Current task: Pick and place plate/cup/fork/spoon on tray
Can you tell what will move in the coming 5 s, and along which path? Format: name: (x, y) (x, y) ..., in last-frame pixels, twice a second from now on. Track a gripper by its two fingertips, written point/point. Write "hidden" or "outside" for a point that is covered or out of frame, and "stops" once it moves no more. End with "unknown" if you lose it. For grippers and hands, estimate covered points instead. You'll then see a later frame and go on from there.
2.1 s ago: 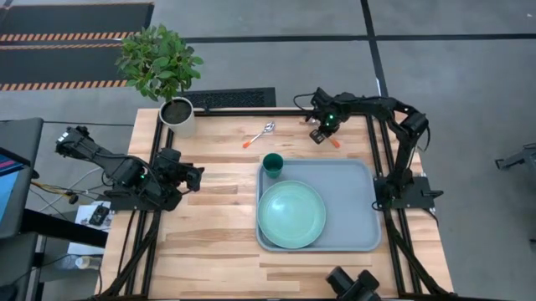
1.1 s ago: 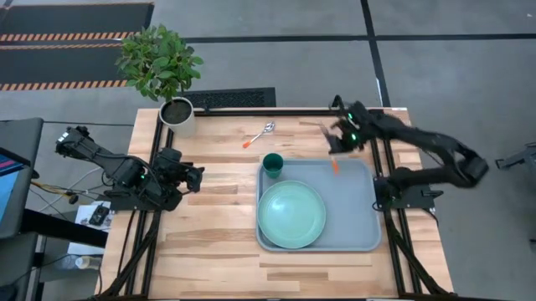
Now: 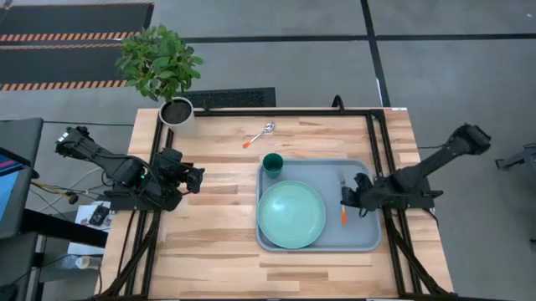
orange-handled fork: (343, 196) (335, 205) (334, 207) (333, 210) (332, 212) stops
robot's right gripper: (340, 203)/(340, 203) (332, 211)/(332, 211) (327, 214)/(328, 214) (326, 214)/(326, 214) (330, 219)/(330, 219) (329, 220)/(330, 220) (329, 220)/(330, 220) (328, 220)/(331, 220) (330, 222)/(333, 222) (332, 216)/(336, 216) (325, 223)/(329, 222)

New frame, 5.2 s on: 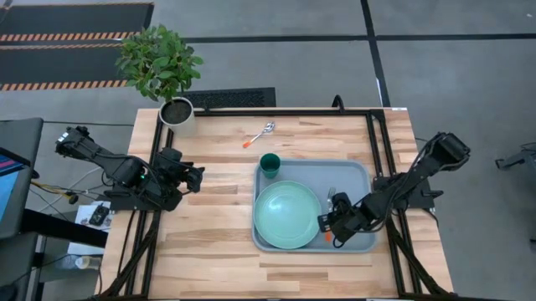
robot's right gripper: (325, 223)/(328, 222) (324, 231)/(328, 230) (327, 232)/(330, 231) (333, 230)/(336, 229) (327, 225)/(330, 224) (340, 228)/(343, 227) (340, 232)/(343, 231) (339, 234)/(342, 233) stops

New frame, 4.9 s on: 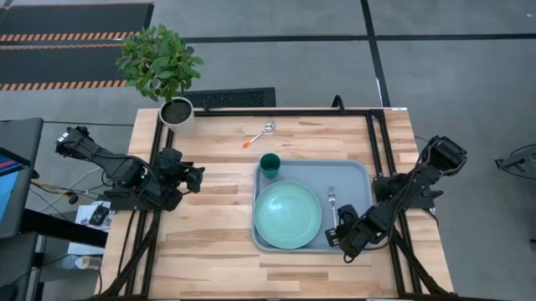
orange-handled spoon: (260, 135) (260, 135) (260, 135) (260, 135) (260, 135) (260, 135) (260, 135) (259, 136) (256, 140) (250, 138) (249, 139)
robot's left gripper: (194, 163)/(204, 168) (194, 163)/(204, 168) (196, 164)/(206, 168) (210, 146)/(220, 150) (243, 130)/(250, 135) (253, 129)/(259, 136) (254, 132)/(259, 141) (253, 142)/(254, 143) (251, 143)/(251, 143) (250, 136)/(250, 136) (248, 139)/(248, 139)
robot's right gripper: (337, 236)/(340, 235) (336, 237)/(339, 236) (330, 213)/(333, 212) (308, 170)/(312, 167) (308, 169)/(313, 166) (308, 166)/(313, 163) (309, 160)/(314, 158) (309, 159)/(314, 157) (309, 159)/(314, 157) (307, 152)/(313, 150) (307, 150)/(312, 148)

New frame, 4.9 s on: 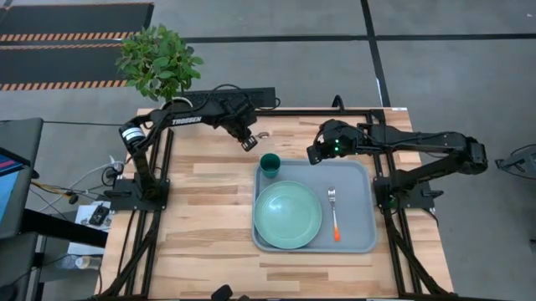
orange-handled spoon: (250, 139) (246, 142) (245, 143) (245, 143) (245, 143) (245, 144) (248, 150) (250, 155) stops
robot's left gripper: (249, 137)/(249, 137) (242, 146)/(242, 146) (243, 145)/(244, 146) (242, 147)/(246, 152) (244, 149)/(245, 149) (246, 142)/(246, 142) (251, 145)/(251, 145) (254, 154)/(254, 154) (251, 154)/(251, 154) stops
robot's right gripper: (307, 150)/(312, 148) (307, 150)/(312, 148) (307, 151)/(312, 149) (307, 153)/(312, 150) (308, 153)/(313, 151) (307, 150)/(312, 148) (294, 141)/(298, 139) (286, 140)/(289, 138) (271, 143)/(275, 140) (264, 144)/(267, 141) (266, 142)/(267, 142)

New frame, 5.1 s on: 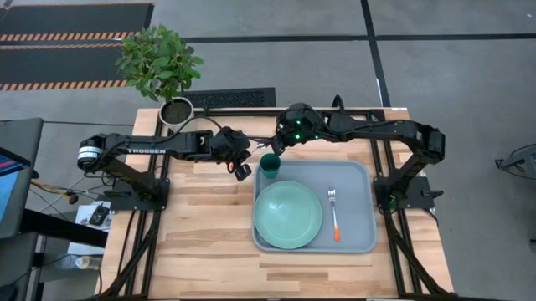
orange-handled spoon: (250, 155) (255, 157) (296, 171) (337, 199) (353, 213) (350, 215) (349, 214) (350, 217) (349, 218) (346, 216) (345, 214)
robot's left gripper: (250, 154)/(250, 154) (252, 155)/(254, 159) (245, 146)/(250, 156) (244, 146)/(249, 155) (244, 146)/(249, 154) stops
robot's right gripper: (267, 142)/(267, 142) (271, 141)/(271, 141) (303, 148)/(303, 148) (337, 174)/(337, 174) (354, 188)/(354, 188) (357, 195)/(357, 195) (350, 192)/(350, 192) (349, 195)/(349, 195) (346, 196)/(346, 195) (343, 194)/(344, 194) (343, 193)/(344, 192)

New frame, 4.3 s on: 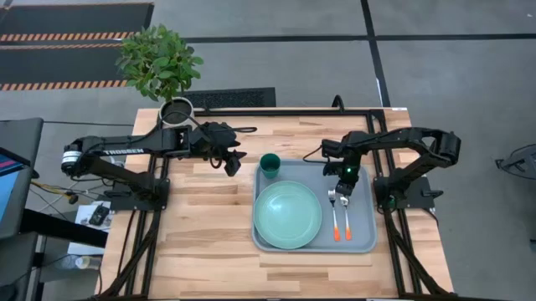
robot's left gripper: (241, 144)/(246, 153) (240, 145)/(245, 153) (240, 145)/(245, 153) (240, 145)/(245, 153) (240, 145)/(245, 153) (245, 145)/(250, 154) (227, 118)/(229, 129) (214, 133)/(213, 143) (205, 146)/(201, 154) (205, 153)/(202, 161) (200, 154)/(198, 164)
robot's right gripper: (345, 195)/(345, 195) (343, 193)/(344, 192) (343, 193)/(344, 191) (345, 196)/(346, 194) (344, 194)/(345, 192) (332, 180)/(333, 178) (346, 147)/(346, 144) (337, 160)/(336, 157) (368, 151)/(366, 148) (345, 165)/(343, 163) (352, 161)/(351, 159)

